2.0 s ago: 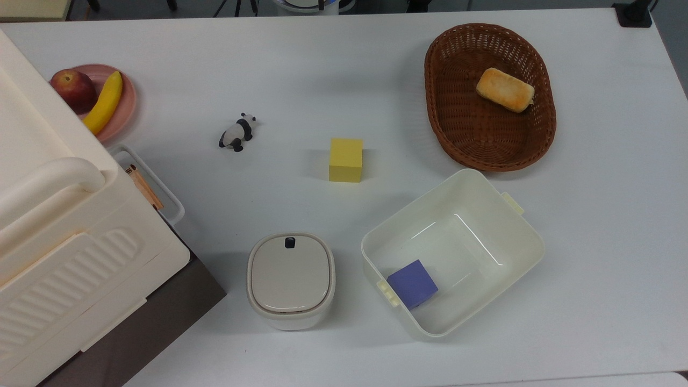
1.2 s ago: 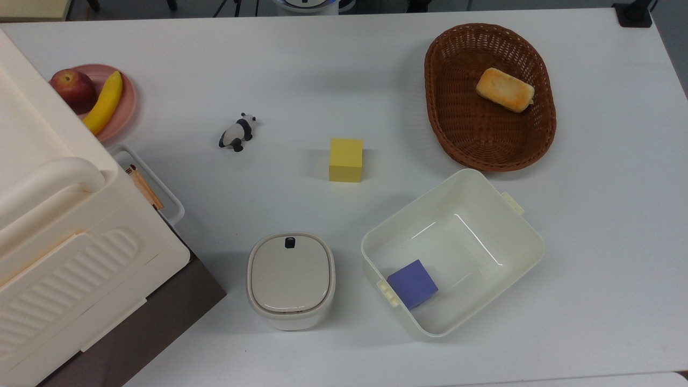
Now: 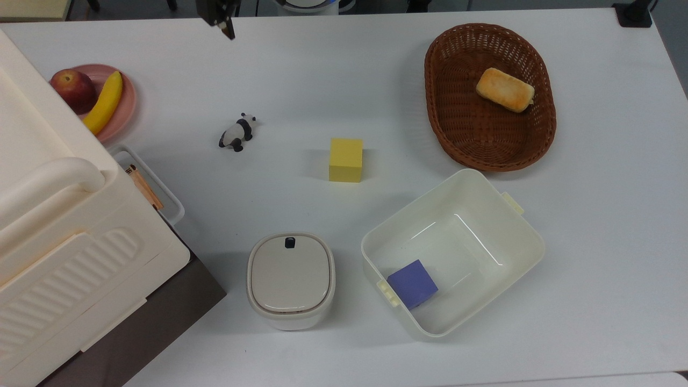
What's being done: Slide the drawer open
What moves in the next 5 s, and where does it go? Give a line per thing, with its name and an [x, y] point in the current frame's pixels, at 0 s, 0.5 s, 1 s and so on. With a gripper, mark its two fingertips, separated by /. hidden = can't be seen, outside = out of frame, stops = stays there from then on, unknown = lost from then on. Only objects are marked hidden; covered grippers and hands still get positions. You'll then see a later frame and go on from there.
gripper: [231, 35]/[279, 6] [222, 70]/[270, 42] [192, 116]/[244, 92] [182, 148]/[233, 125] [160, 169]/[213, 148] [151, 177]/[204, 156] [154, 182]/[205, 161] [151, 190]/[201, 168] [155, 195]/[203, 172] [159, 197]/[202, 176] [165, 199]/[195, 184]

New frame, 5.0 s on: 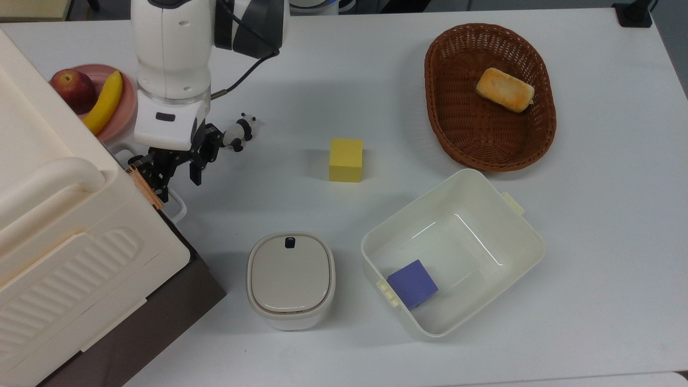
wooden drawer with white handle: [84, 227] [84, 227] [84, 227] [84, 227] [84, 226] [86, 225] [88, 224] [88, 224] [89, 223] [97, 217] [113, 206]
gripper: [165, 199]/[195, 184] [156, 198]/[188, 185] [157, 198]/[187, 186] [162, 199]/[191, 187] [169, 197]/[185, 191] [170, 197]/[182, 192] [173, 196]/[180, 193] [173, 196]/[180, 193] [173, 196]/[180, 193] [180, 191]/[187, 188] [197, 178]/[203, 175]

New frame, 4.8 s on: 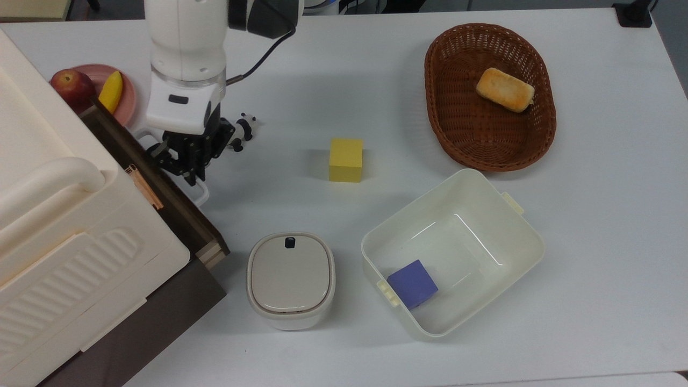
wooden drawer with white handle: [107, 210] [125, 196] [141, 185] [154, 178] [161, 175] stops
gripper: [191, 184]/[197, 181] [212, 167]/[218, 164] [228, 155]/[233, 152] [240, 151]/[245, 148] [245, 150]/[250, 147] [248, 150]/[252, 147] [248, 151]/[256, 147] [247, 149]/[255, 144] [250, 130]/[276, 124] [264, 84]/[322, 91] [243, 26]/[304, 36]

